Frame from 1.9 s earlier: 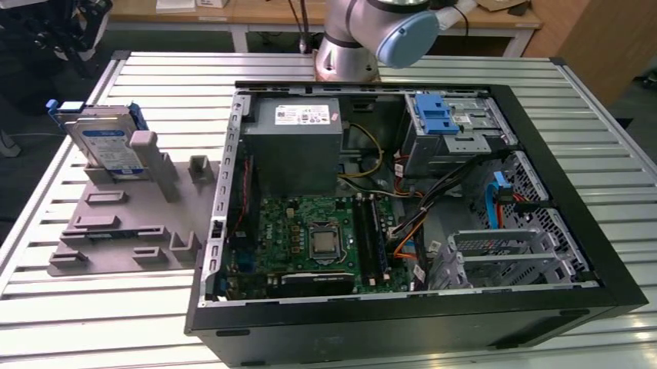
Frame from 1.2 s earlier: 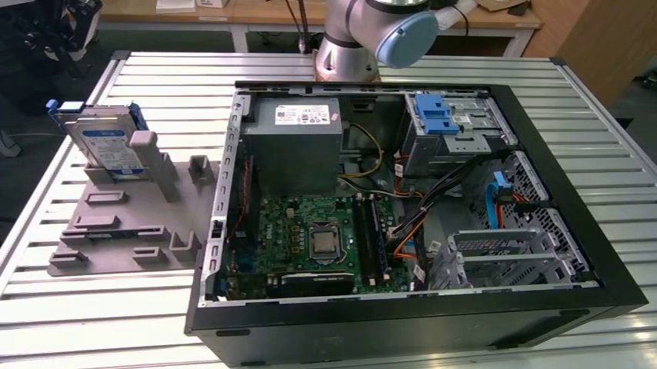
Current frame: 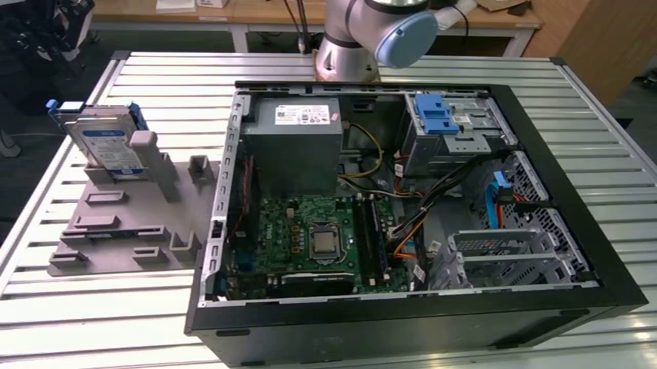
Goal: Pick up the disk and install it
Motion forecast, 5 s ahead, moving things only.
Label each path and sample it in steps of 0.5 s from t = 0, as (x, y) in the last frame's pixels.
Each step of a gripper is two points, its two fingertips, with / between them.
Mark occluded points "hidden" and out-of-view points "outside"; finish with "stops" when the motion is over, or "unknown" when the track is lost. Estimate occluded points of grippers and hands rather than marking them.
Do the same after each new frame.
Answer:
gripper: (79, 77)/(78, 77) (69, 77)/(69, 77) (60, 77)/(59, 77) (55, 77)/(54, 77) stops

